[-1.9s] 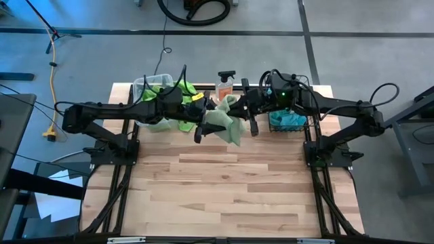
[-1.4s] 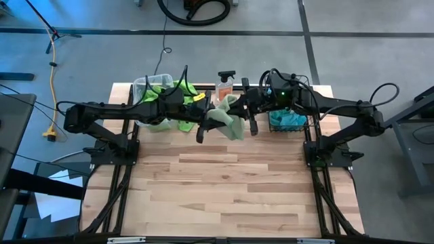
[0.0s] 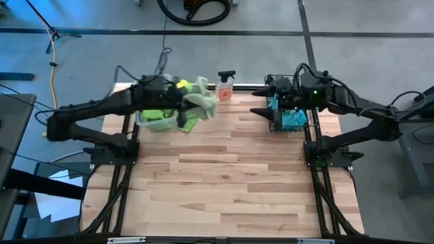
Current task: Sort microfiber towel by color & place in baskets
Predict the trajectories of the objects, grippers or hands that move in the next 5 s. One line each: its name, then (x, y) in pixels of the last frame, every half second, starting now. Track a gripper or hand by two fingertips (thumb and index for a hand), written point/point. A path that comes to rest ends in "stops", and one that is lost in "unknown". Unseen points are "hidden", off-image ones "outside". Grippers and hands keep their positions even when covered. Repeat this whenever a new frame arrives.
pale green towel: (200, 99) (184, 99) (169, 100) (153, 100) (154, 100) (154, 106) (154, 108) (153, 106) stops
robot's left gripper: (204, 103)/(204, 103) (163, 90)/(163, 90) (149, 91)/(149, 91) (158, 92)/(158, 92) (156, 94)/(156, 94) (153, 109)/(153, 109) (154, 112)/(154, 113) (150, 105)/(154, 111) (147, 94)/(153, 101) (148, 79)/(156, 85) (169, 73)/(176, 81)
robot's right gripper: (250, 111)/(251, 96) (247, 109)/(250, 94) (247, 106)/(251, 91) (248, 107)/(251, 92) (249, 109)/(253, 95) (245, 110)/(249, 97) (240, 113)/(245, 100) stops

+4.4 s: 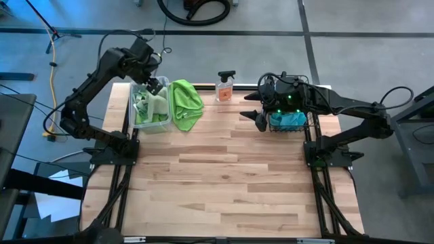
bright green towel: (186, 104) (186, 104) (186, 104) (186, 104) (186, 104) (186, 104) (186, 104) (185, 102) (185, 100) (184, 80) (181, 62)
hand on the left: outside outside (151, 236)/(145, 229) (155, 233)/(149, 226) (159, 231)/(154, 222) (161, 230)/(156, 222) (163, 231)/(158, 224) outside outside outside outside
robot's left gripper: (148, 81)/(155, 87) (166, 75)/(173, 83) (181, 81)/(186, 89) (182, 94)/(186, 101) (180, 96)/(185, 102) (180, 99)/(185, 106) (181, 102)/(184, 105) (183, 105)/(183, 105) (181, 92)/(181, 92) (179, 75)/(179, 75) (170, 58)/(170, 58)

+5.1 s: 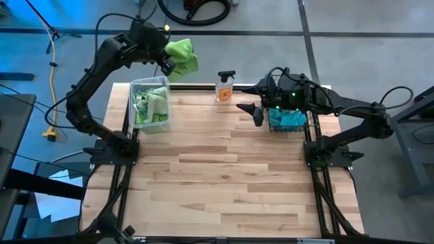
bright green towel: (180, 59) (168, 66) (143, 80) (148, 86) (153, 95) (154, 94) (155, 94) (156, 96) (157, 99) stops
robot's left gripper: (168, 56)/(168, 56) (155, 62)/(155, 62) (130, 75)/(130, 75) (137, 84)/(137, 84) (147, 99)/(147, 99) (159, 114)/(159, 114) (160, 119)/(160, 119) (160, 115)/(161, 117) (156, 106)/(160, 112) (155, 87)/(159, 95) (181, 81)/(182, 88)

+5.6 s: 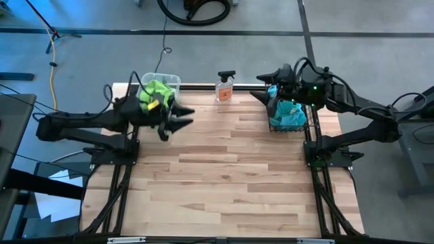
robot's left gripper: (195, 110)/(193, 118) (180, 111)/(177, 122) (174, 122)/(172, 127) (174, 130)/(174, 130) (176, 132)/(176, 132) (176, 132)/(176, 132) (176, 132)/(176, 132) (176, 132)/(176, 132) (176, 132)/(176, 132) (173, 130)/(173, 130) (172, 132)/(172, 132)
robot's right gripper: (250, 92)/(256, 79) (249, 91)/(256, 78) (251, 92)/(251, 91) (252, 98)/(252, 98) (259, 124)/(259, 124) (268, 130)/(268, 130) (273, 136)/(273, 136) (269, 141)/(269, 141) (268, 145)/(268, 145) (273, 140)/(273, 140) (272, 142)/(272, 142)

